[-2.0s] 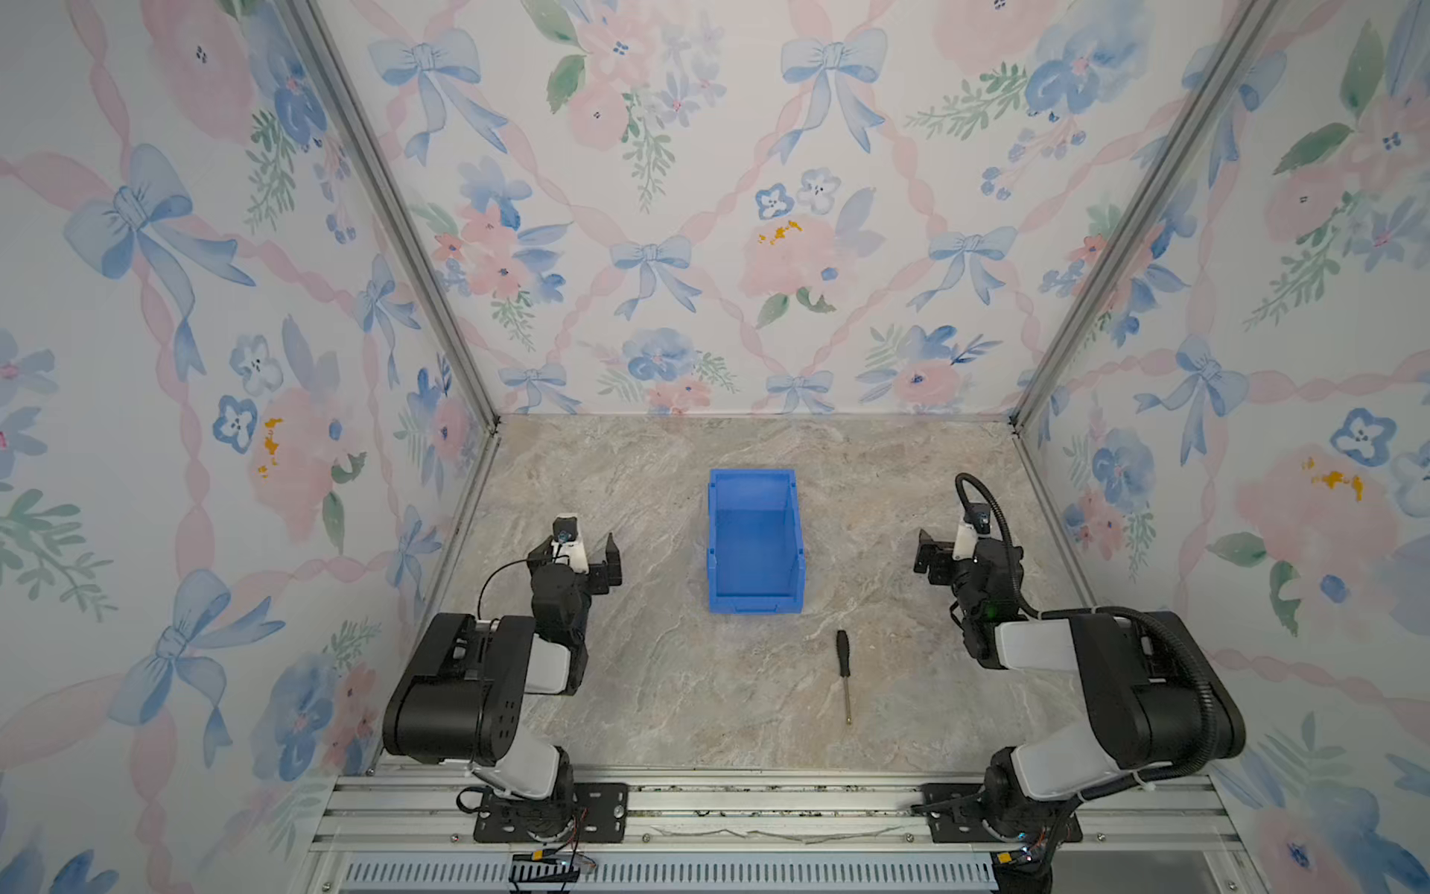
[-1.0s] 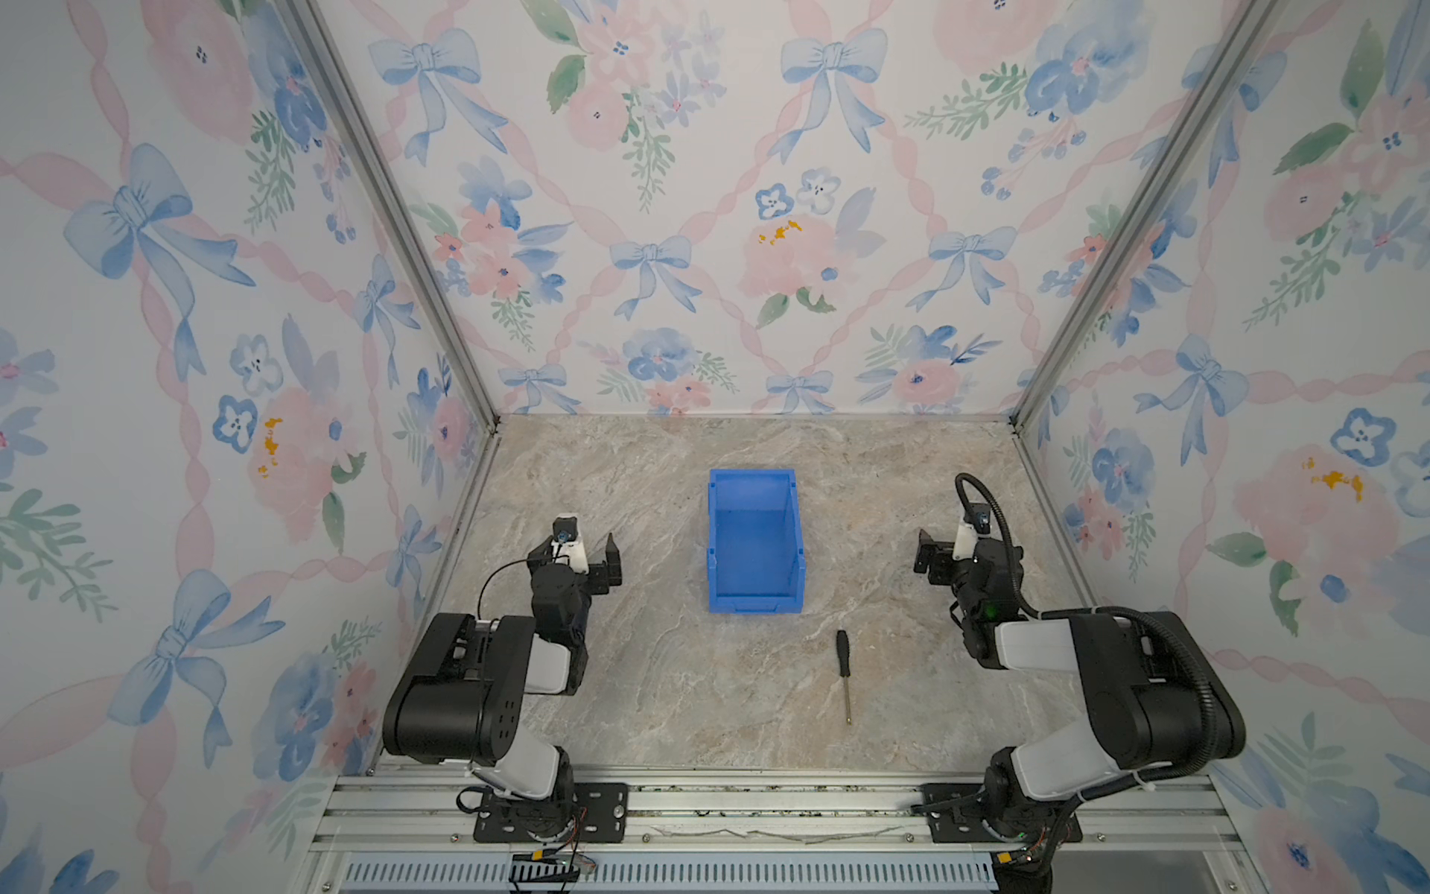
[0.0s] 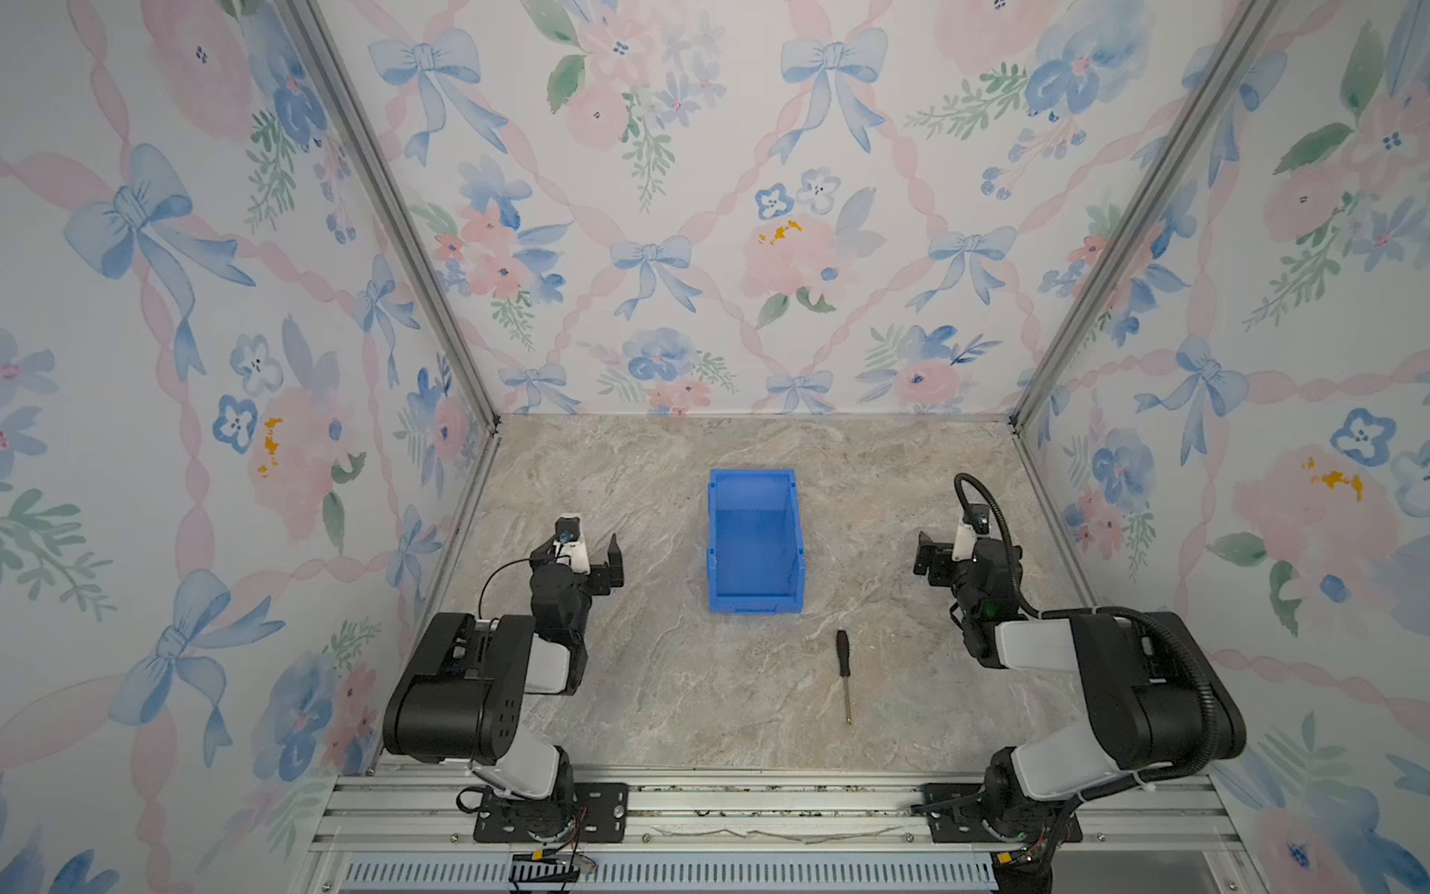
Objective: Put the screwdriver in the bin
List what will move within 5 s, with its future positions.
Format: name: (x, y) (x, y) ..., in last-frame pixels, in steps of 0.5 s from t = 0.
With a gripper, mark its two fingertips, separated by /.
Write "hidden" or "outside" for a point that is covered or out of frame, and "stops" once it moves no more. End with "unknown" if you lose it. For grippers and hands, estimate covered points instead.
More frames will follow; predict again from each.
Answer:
robot's left gripper: (559, 537)/(615, 538) (558, 538)/(613, 539) (556, 530)/(612, 529) (558, 529)/(613, 519) (584, 568)/(637, 554) (613, 556)/(664, 547) (615, 586)/(668, 581) stops
robot's right gripper: (920, 535)/(973, 537) (924, 529)/(978, 532) (929, 516)/(987, 520) (941, 517)/(1002, 526) (891, 555)/(945, 561) (853, 586)/(907, 594) (823, 624)/(878, 629) (820, 643)/(861, 647) (831, 650)/(859, 653) (830, 647)/(843, 649) (822, 646)/(832, 645)

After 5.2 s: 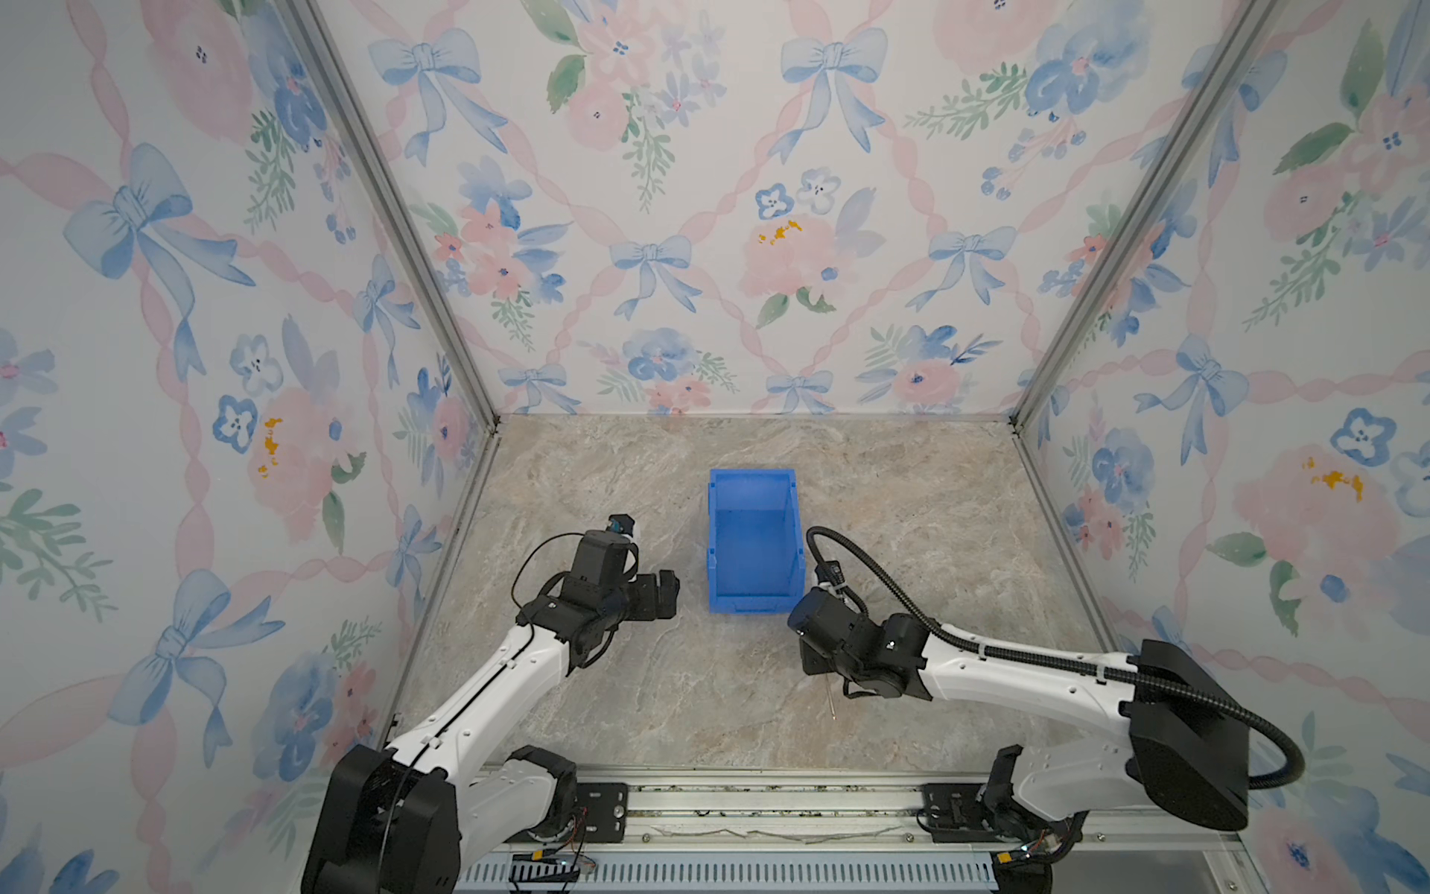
black-handled screwdriver: (827, 659) (795, 625) (766, 586) (756, 559) (748, 546) (746, 551) stops
robot's left gripper: (623, 585)/(677, 585) (619, 583)/(673, 582) (632, 582)/(685, 586) (655, 587)/(707, 601) stops
robot's right gripper: (810, 636)/(820, 635) (770, 580)/(780, 579) (756, 546)/(766, 545) (741, 522)/(751, 522) (735, 516)/(744, 516) (740, 528)/(749, 528) (740, 536)/(748, 537) stops

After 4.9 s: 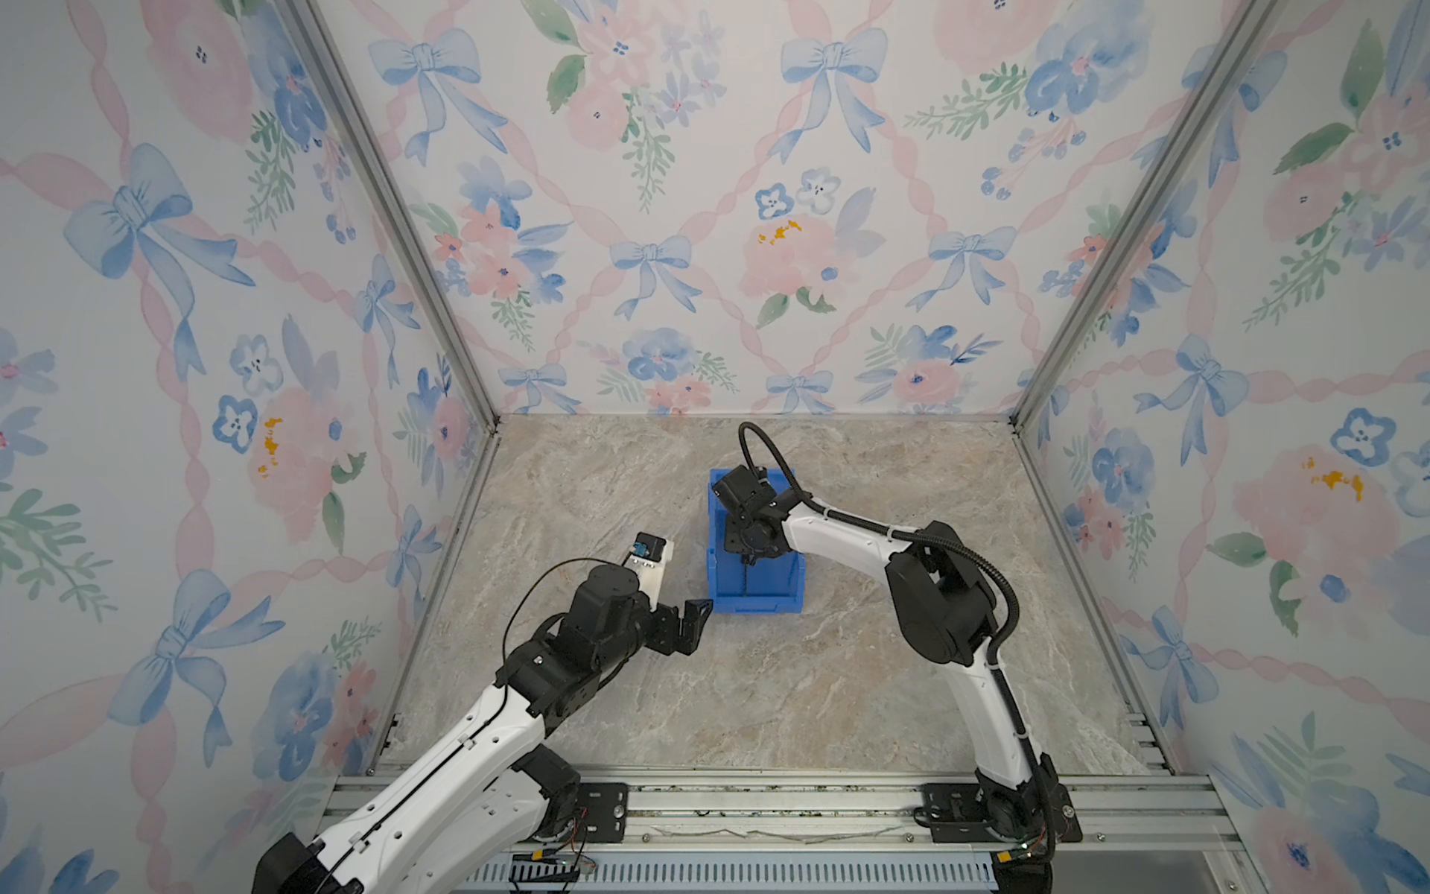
robot's left gripper: (657, 586)/(710, 604) (656, 585)/(709, 603) (624, 577)/(683, 590) (592, 575)/(655, 578) (584, 575)/(647, 575) (539, 578)/(599, 571) (553, 562)/(609, 560) (558, 536)/(612, 536) stops
robot's right gripper: (736, 536)/(757, 538) (738, 535)/(761, 536) (757, 528)/(789, 525) (836, 533)/(882, 529) (930, 546)/(991, 550) (969, 588)/(1030, 602) (964, 581)/(1023, 596) (950, 548)/(1005, 563) (925, 527)/(978, 532) stops

